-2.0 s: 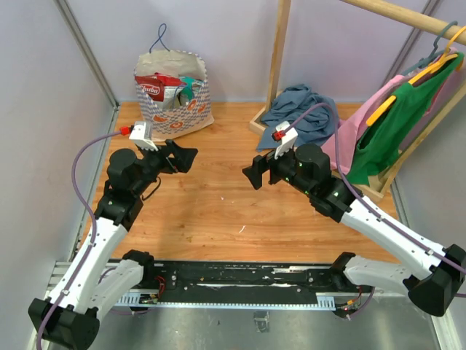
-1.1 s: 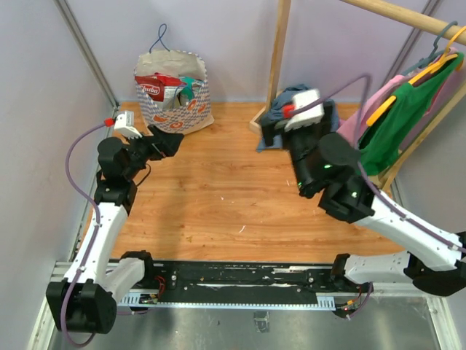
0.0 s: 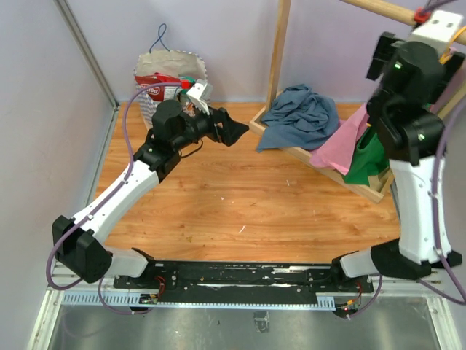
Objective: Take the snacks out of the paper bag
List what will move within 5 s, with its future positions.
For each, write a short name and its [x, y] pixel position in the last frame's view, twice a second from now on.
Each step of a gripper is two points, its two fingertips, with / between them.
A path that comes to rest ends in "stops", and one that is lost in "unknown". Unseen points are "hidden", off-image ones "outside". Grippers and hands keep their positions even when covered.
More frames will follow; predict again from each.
green tank top on yellow hanger: [398, 120] [398, 120] [396, 114] [352, 85] [327, 74] [320, 77] [317, 82] [317, 82] stops
pink shirt on hanger: [376, 118] [376, 118] [370, 113] [329, 96] [305, 86] [298, 85] [297, 86] [295, 85] [293, 83] [296, 85] [297, 83]
robot's left gripper: [229, 116]/[248, 126] [224, 124]/[243, 133] [215, 125]/[234, 132] [196, 123]/[217, 127] [177, 121]/[199, 121] [173, 119]/[195, 118] [176, 120]/[197, 119] [155, 115]/[175, 109] [145, 93]/[166, 85] [125, 103]/[148, 90] [134, 112]/[155, 100]
robot's right gripper: [395, 59]/[439, 73] [377, 87]/[411, 99] [369, 89]/[384, 94] [315, 68]/[329, 68] [277, 56]/[290, 54] [259, 68]/[287, 58] [312, 59]/[347, 60] [277, 46]/[306, 43] [292, 70]/[325, 68] [232, 87]/[259, 79] [203, 107]/[224, 102]

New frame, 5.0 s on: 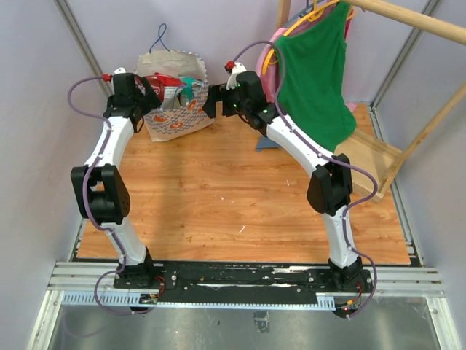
checkered paper bag: [173, 96] [175, 96] [183, 105] [186, 121] [188, 131] [189, 131] [192, 133] [197, 135] [201, 136] [197, 135] [197, 135]
red and white chip bag: [159, 96] [162, 96] [175, 112] [181, 126] [184, 134] [185, 135] [186, 137] [189, 142] [193, 146] stops
teal snack packet: [190, 89] [191, 89] [201, 99] [203, 113] [204, 122] [204, 122] [205, 125] [208, 130] [211, 134] stops
orange candy packet: hidden hidden hidden hidden [199, 142] [199, 142] [200, 145] [202, 148] [205, 151] stops
blue snack bag: hidden hidden [177, 130] [182, 135] [185, 139] [185, 139] hidden hidden hidden hidden hidden
robot's left gripper: [135, 112]/[155, 100] [143, 110]/[151, 106] [154, 140]/[156, 139] [166, 185]/[185, 174] [148, 151]/[171, 140] [145, 130]/[171, 122] [144, 138]/[170, 130] [155, 139]/[180, 132] [171, 143]/[192, 141] [171, 148]/[188, 145] [171, 153]/[182, 151]
robot's right gripper: [203, 108]/[224, 103] [211, 120]/[232, 115] [215, 123]/[237, 116] [228, 145]/[250, 138] [223, 148]/[245, 140] [223, 137]/[236, 133] [229, 143]/[229, 143] [241, 152]/[243, 151] [244, 157]/[263, 150] [237, 160]/[253, 153] [229, 147]/[242, 141]

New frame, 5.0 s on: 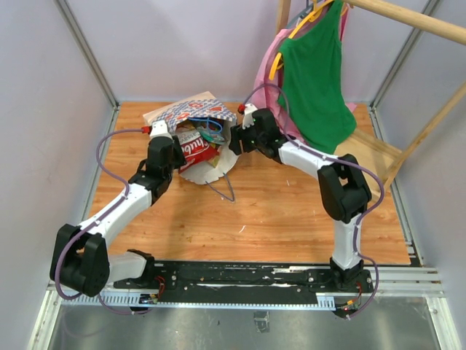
checkered paper bag: [197, 135] [194, 132] [192, 128] stops
red and white chip bag: [191, 146] [193, 144] [195, 140] [195, 136] [195, 136] [195, 136] [194, 136] [194, 138] [207, 149] [261, 175] [294, 184]
teal snack packet: [211, 134] [211, 132] [210, 128] [208, 122] stops
orange candy packet: [205, 152] [206, 149] [205, 144] [204, 140] [204, 140] [204, 140] hidden hidden [203, 140] stops
robot's left gripper: [171, 153]/[181, 151] [173, 154]/[173, 154] [174, 148]/[174, 148] [174, 149]/[179, 148] [169, 157]/[192, 154] [168, 158]/[190, 155] [166, 156]/[189, 153] [164, 156]/[187, 152] [161, 156]/[184, 152] [164, 161]/[186, 157] [167, 161]/[189, 157]
robot's right gripper: [229, 147]/[241, 142] [236, 147]/[236, 147] [227, 133]/[228, 133] [236, 146]/[252, 143] [237, 148]/[251, 156] [214, 133]/[222, 145] [204, 139]/[210, 154] [203, 140]/[203, 142] [216, 150]/[216, 150] [290, 175]/[291, 175] [301, 187]/[315, 204]

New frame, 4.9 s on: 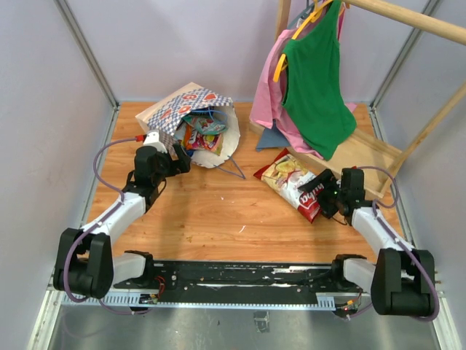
robot's right gripper: [300, 187]/[313, 205] [324, 165]/[347, 178] [259, 155]/[285, 153] [209, 147]/[229, 142] [207, 160]/[221, 146] [214, 161]/[219, 139] [207, 162]/[207, 141] [206, 151]/[208, 132] [196, 133]/[199, 115] [198, 134]/[199, 127] [209, 139]/[209, 139]

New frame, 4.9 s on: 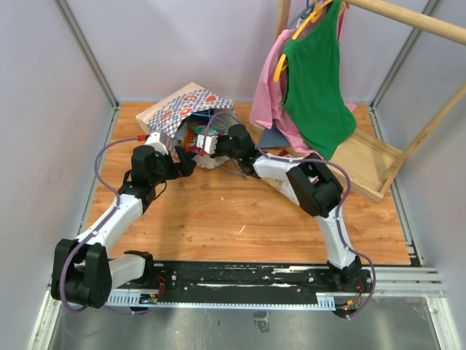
checkered paper bag: [190, 125] [190, 125] [190, 125] [190, 125] [190, 125] [190, 125] [190, 125] [190, 125] [189, 125] [182, 124] [176, 123]
teal snack packet: [207, 128] [219, 131] [249, 126] [259, 145] [259, 161] stops
orange candy packet: [202, 139] [202, 139] [205, 141] [205, 141] [205, 141] [205, 141] [205, 141] [205, 141] [203, 141] [195, 140] [187, 138]
blue snack bag: [191, 132] [191, 132] [191, 132] [191, 132] [191, 132] [191, 132] [191, 132] [191, 132] [190, 132] [184, 131] [177, 129]
robot's left gripper: [174, 165]/[195, 162] [175, 164]/[195, 161] [175, 164]/[195, 161] [176, 164]/[196, 161] [174, 163]/[194, 159] [167, 155]/[184, 151] [171, 151]/[191, 148] [177, 148]/[182, 147] [168, 149]/[168, 149] [147, 143]/[147, 143] [146, 148]/[147, 147]
robot's right gripper: [208, 139]/[208, 138] [222, 137]/[222, 137] [255, 127]/[255, 126] [264, 152]/[268, 140] [251, 149]/[266, 126] [229, 126]/[248, 115] [230, 119]/[243, 114] [235, 122]/[235, 122] [227, 122]/[227, 121] [205, 117]/[205, 117] [204, 137]/[220, 130]

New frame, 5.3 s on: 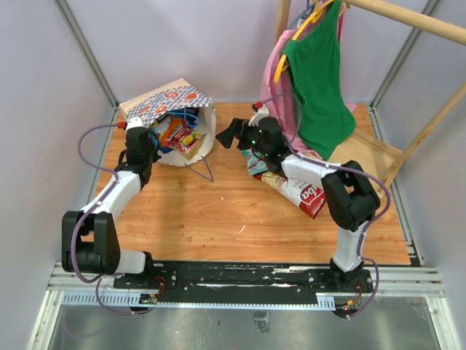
orange candy packet: [182, 138] [182, 138] [182, 138] [183, 138] [183, 138] [184, 138] [190, 143] [206, 141] [228, 137] [235, 134] [230, 129]
robot's left gripper: [149, 151]/[150, 151] [147, 155]/[159, 151] [144, 149]/[167, 143] stops
robot's right gripper: [216, 137]/[233, 137] [189, 144]/[199, 157] [188, 138]/[197, 153] [190, 146]/[198, 157] [190, 148]/[195, 154] [190, 151]/[190, 151] [197, 147]/[197, 147] [208, 136]/[208, 136] [234, 132]/[234, 132] [226, 120]/[226, 120] [231, 137]/[241, 144]

